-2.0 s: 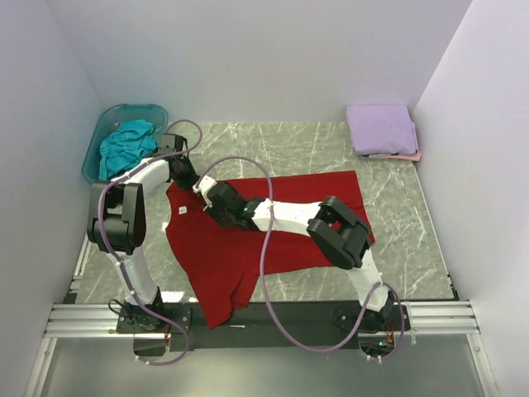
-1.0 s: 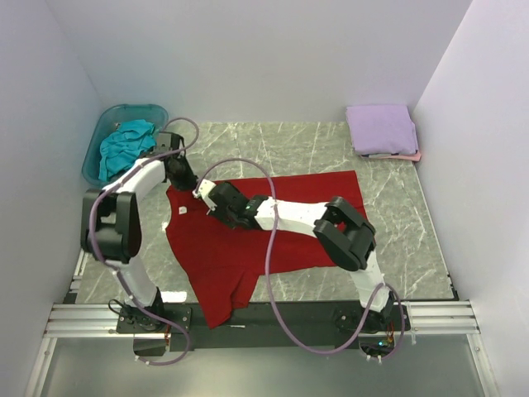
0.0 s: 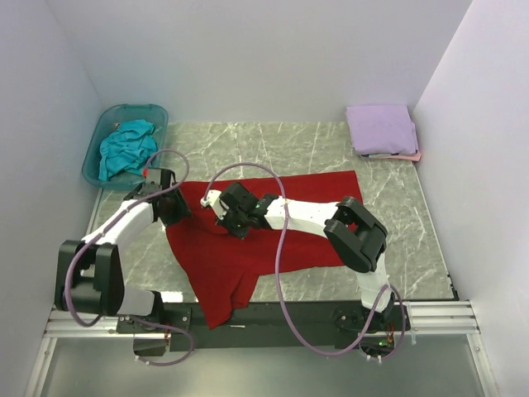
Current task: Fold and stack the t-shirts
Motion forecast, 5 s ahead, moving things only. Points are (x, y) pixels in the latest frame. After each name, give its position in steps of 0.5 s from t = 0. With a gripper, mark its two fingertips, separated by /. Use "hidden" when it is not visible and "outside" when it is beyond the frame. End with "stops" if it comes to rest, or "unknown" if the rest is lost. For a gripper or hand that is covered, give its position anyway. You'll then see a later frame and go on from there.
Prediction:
robot's left gripper: (179, 220)/(190, 214) (183, 219)/(198, 213) (188, 214)/(196, 211) (192, 216)/(192, 216) (188, 228)/(188, 228) (191, 236)/(191, 236) (189, 251)/(194, 247) (180, 205)/(189, 198) (186, 196)/(190, 193) (182, 189)/(189, 184) (181, 185)/(190, 178)
robot's right gripper: (231, 234)/(231, 234) (229, 233)/(229, 233) (231, 233)/(231, 233) (231, 233)/(231, 233) (236, 233)/(236, 233) (240, 230)/(240, 230) (243, 240)/(246, 234) (295, 185)/(305, 183) (341, 194)/(349, 200) (352, 191)/(359, 199) (350, 171)/(355, 178)

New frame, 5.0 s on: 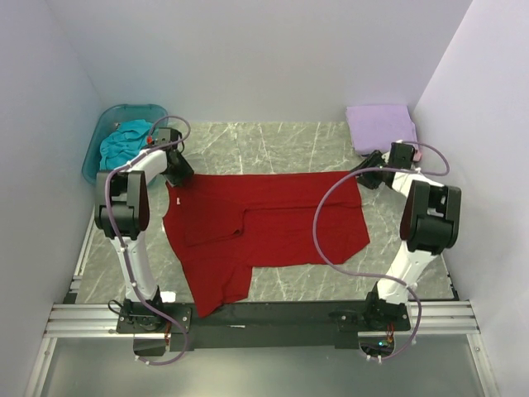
red t-shirt: (256, 226) (253, 222) (251, 221) (251, 221) (251, 221) (251, 221) (251, 221) (251, 221) (251, 221) (252, 218) (254, 212)
robot's left gripper: (181, 185)/(190, 179) (182, 176)/(193, 167) (173, 175)/(193, 161) (165, 241)/(180, 230) (168, 248)/(177, 242) (174, 247)/(174, 247) (174, 247)/(174, 247) (175, 247)/(175, 247) (175, 247)/(175, 247) (176, 248)/(176, 248) (169, 223)/(169, 223)
robot's right gripper: (350, 172)/(356, 179) (349, 164)/(354, 170) (347, 161)/(358, 170) (335, 213)/(347, 218) (341, 231)/(351, 235) (343, 238)/(353, 242) (345, 231)/(354, 235) (340, 234)/(350, 238) (345, 240)/(349, 241) (352, 242)/(352, 242) (359, 223)/(359, 223)

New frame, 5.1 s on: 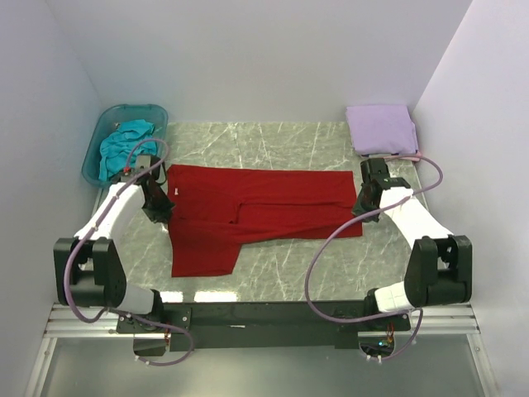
red t-shirt: (255, 212) (254, 203) (254, 200) (254, 198) (254, 198) (254, 198) (254, 197) (255, 196) stops
robot's left gripper: (169, 220)/(169, 220) (170, 199)/(170, 199) (174, 193)/(174, 193) (172, 192)/(172, 192) (165, 196)/(178, 187) (174, 216)/(196, 204) (185, 240)/(203, 231) (195, 230)/(195, 230) (200, 160)/(200, 160) (198, 162)/(199, 161) (177, 181)/(200, 169)
robot's right gripper: (359, 220)/(359, 220) (357, 202)/(357, 202) (353, 200)/(353, 200) (352, 193)/(352, 193) (345, 191)/(354, 195) (322, 184)/(337, 188) (319, 210)/(334, 214) (319, 212)/(334, 216) (319, 212)/(334, 215) (319, 215)/(334, 218) (338, 207)/(352, 216)

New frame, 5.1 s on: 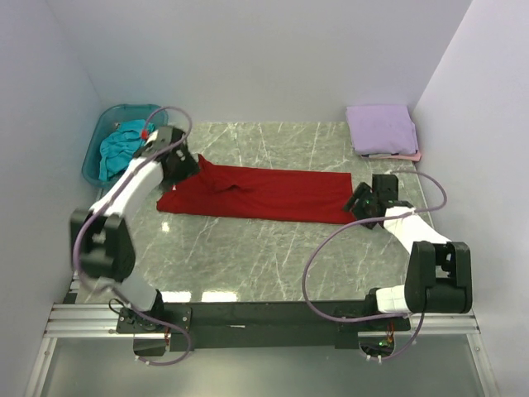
red t-shirt: (257, 193) (257, 193) (257, 193) (259, 196) (263, 208) (266, 218) stops
robot's left gripper: (171, 189)/(193, 175) (160, 226)/(177, 207) (162, 219)/(173, 202) (165, 211)/(165, 211) (167, 238)/(167, 238) (159, 258)/(165, 233) (154, 236)/(167, 212) (191, 218)/(196, 212) (192, 230)/(197, 224) stops
robot's right gripper: (342, 209)/(356, 220) (344, 211)/(354, 226) (344, 208)/(351, 220) (350, 218)/(350, 218) (368, 231)/(368, 231) (377, 222)/(386, 237) (319, 197)/(335, 201) (231, 209)/(238, 203) (220, 220)/(226, 213) (229, 213)/(230, 211) (250, 178)/(252, 177)

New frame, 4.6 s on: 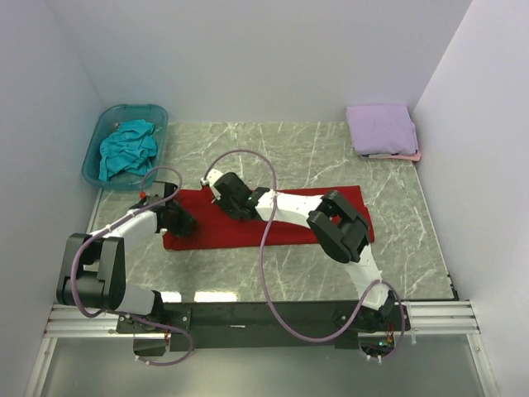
robot's left gripper: (191, 230)/(196, 224) (189, 233)/(196, 224) (179, 202)/(197, 187) (187, 185)/(200, 181) (195, 187)/(205, 185) (199, 184)/(204, 183) (202, 183)/(202, 183) (202, 183)/(202, 183) (200, 179)/(200, 179) stops
robot's right gripper: (231, 209)/(232, 208) (250, 178)/(253, 176) (243, 183)/(248, 182) (240, 183)/(244, 182) (244, 191)/(248, 190) (245, 190)/(249, 189) (244, 191)/(248, 191) (246, 193)/(246, 193) stops

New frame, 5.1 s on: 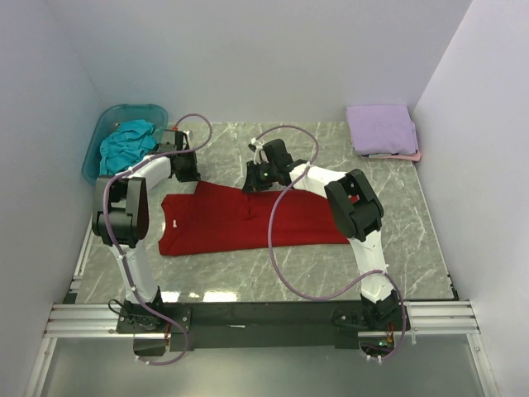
robot's left gripper: (200, 179)/(200, 179) (200, 179)/(200, 179) (197, 177)/(197, 177) (194, 189)/(194, 189) (189, 209)/(189, 209) (188, 218)/(188, 218) (176, 220)/(193, 211) (194, 218)/(198, 215) (199, 213)/(200, 212) (192, 204)/(210, 193) (199, 227)/(217, 217)
robot's right gripper: (242, 192)/(244, 192) (242, 189)/(242, 189) (242, 187)/(242, 187) (239, 197)/(239, 197) (242, 207)/(242, 207) (244, 214)/(244, 214) (243, 221)/(246, 219) (236, 213)/(240, 212) (236, 222)/(239, 223) (260, 213)/(267, 211) (288, 232)/(296, 228)

